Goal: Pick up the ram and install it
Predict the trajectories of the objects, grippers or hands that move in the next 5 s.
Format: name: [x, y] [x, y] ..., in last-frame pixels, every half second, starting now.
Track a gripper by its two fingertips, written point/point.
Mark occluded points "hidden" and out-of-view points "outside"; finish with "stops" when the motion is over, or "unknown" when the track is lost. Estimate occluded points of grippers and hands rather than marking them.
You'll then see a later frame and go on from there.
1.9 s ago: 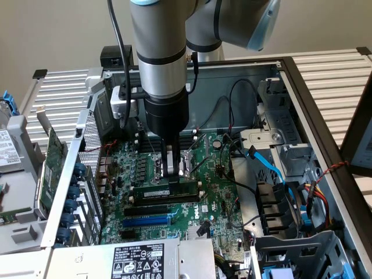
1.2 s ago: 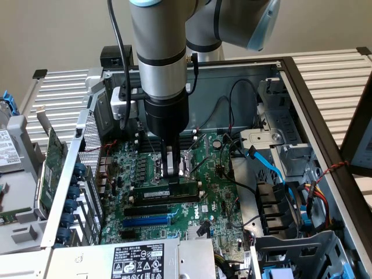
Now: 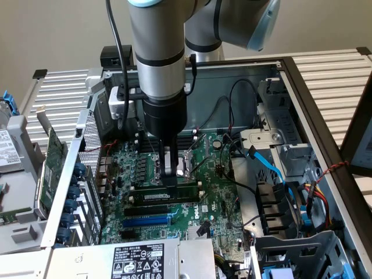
black robot gripper: [172, 197]/[171, 191] [171, 194]/[170, 189] [169, 193]/[169, 189] [168, 192]/[168, 188] [167, 191]/[166, 187] [166, 189]/[165, 186] [165, 187]/[164, 185] [164, 186]/[164, 184] [164, 187]/[164, 185] stops

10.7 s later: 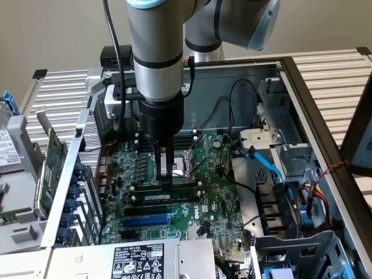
black robot gripper: [167, 194]/[167, 192] [167, 189]/[166, 188] [166, 185]/[166, 183] stops

